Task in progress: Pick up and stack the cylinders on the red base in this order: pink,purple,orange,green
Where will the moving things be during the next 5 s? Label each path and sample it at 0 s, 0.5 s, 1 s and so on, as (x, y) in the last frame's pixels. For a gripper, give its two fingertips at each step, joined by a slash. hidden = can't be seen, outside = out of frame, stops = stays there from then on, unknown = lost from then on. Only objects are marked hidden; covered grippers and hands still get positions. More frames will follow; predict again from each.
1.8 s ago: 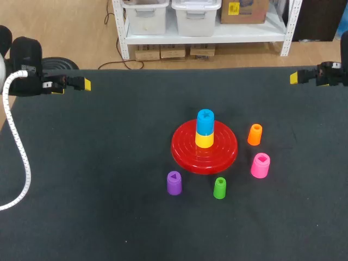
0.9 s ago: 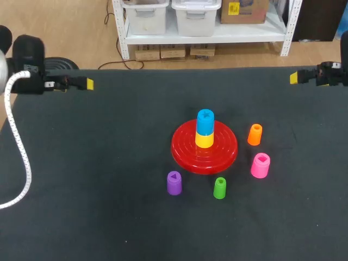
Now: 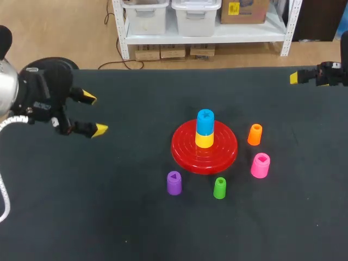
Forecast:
robot's left gripper: (94, 102)/(104, 129) (109, 117)/(103, 151) (122, 118)/(116, 150) (121, 124)/(119, 157) (119, 126)/(117, 158) (119, 125)/(116, 157) stops
robot's right gripper: (292, 81)/(316, 83) (292, 81)/(316, 83) (292, 81)/(316, 83) (292, 81)/(316, 83) (292, 81)/(316, 83) (292, 81)/(316, 83) (293, 81)/(317, 82) (286, 100)/(311, 93) (289, 99)/(320, 91) (279, 121)/(312, 109) (274, 137)/(307, 127)

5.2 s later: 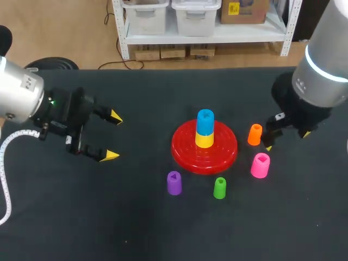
pink cylinder: (260, 165) (260, 165) (260, 165) (260, 165) (261, 166) (262, 166) (264, 139) (253, 114) (232, 105) (216, 103) (209, 103)
robot's right gripper: (269, 147)/(300, 135) (259, 160)/(289, 147) (250, 169)/(277, 155) (250, 170)/(278, 156) (252, 170)/(277, 158) (259, 168)/(270, 162) (261, 145)/(273, 138) (255, 113)/(265, 104) (228, 107)/(236, 97) (213, 106)/(220, 96) (208, 106)/(215, 96)

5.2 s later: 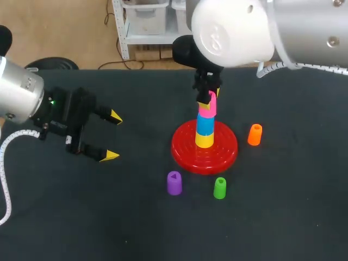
robot's right gripper: (207, 107)/(213, 98) (206, 108)/(213, 98) (207, 111)/(213, 102) (206, 112)/(212, 103) (206, 113)/(213, 103) (204, 113)/(214, 100) (203, 107)/(221, 84) (196, 117)/(211, 88) (194, 134)/(209, 105) (187, 150)/(198, 117) (172, 175)/(179, 143)

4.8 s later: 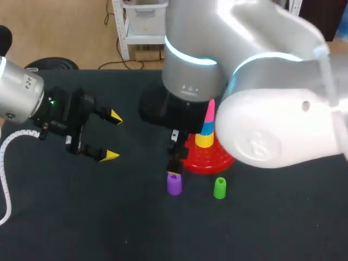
purple cylinder: (174, 183) (174, 183) (174, 183) (174, 183) (174, 183) (174, 183) (174, 183) (174, 181) (173, 179) (175, 170) (186, 138)
robot's right gripper: (176, 171)/(184, 139) (176, 183)/(182, 152) (175, 190)/(181, 160) (173, 195)/(177, 165) (172, 194)/(176, 165) (174, 196)/(178, 167) (173, 195)/(177, 166) (173, 191)/(176, 171) (174, 187)/(176, 176) (172, 176)/(174, 164) (183, 132)/(185, 120)

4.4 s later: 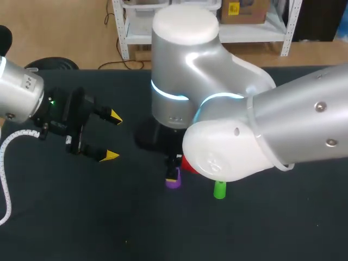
purple cylinder: (173, 177) (184, 144) (195, 112) (204, 85) (211, 87) (208, 86) (207, 90) (207, 92) stops
robot's right gripper: (172, 180)/(174, 169) (178, 143)/(180, 131) (199, 94)/(201, 82) (204, 86)/(207, 76) (210, 88)/(213, 79) (206, 87)/(209, 78) (206, 92)/(209, 83) (206, 92)/(209, 82) (207, 94)/(210, 85) stops

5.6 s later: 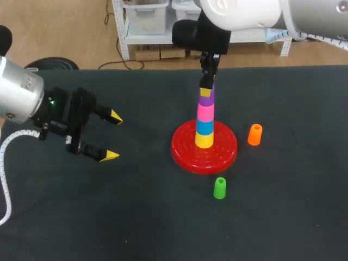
robot's right gripper: (206, 95)/(208, 87) (207, 93)/(209, 85) (203, 96)/(209, 76) (220, 101)/(231, 77) (257, 115)/(274, 90) (261, 116)/(276, 94) (262, 114)/(278, 94) (257, 125)/(272, 106) (251, 132)/(264, 114) (249, 135)/(263, 116) (250, 137)/(264, 118)

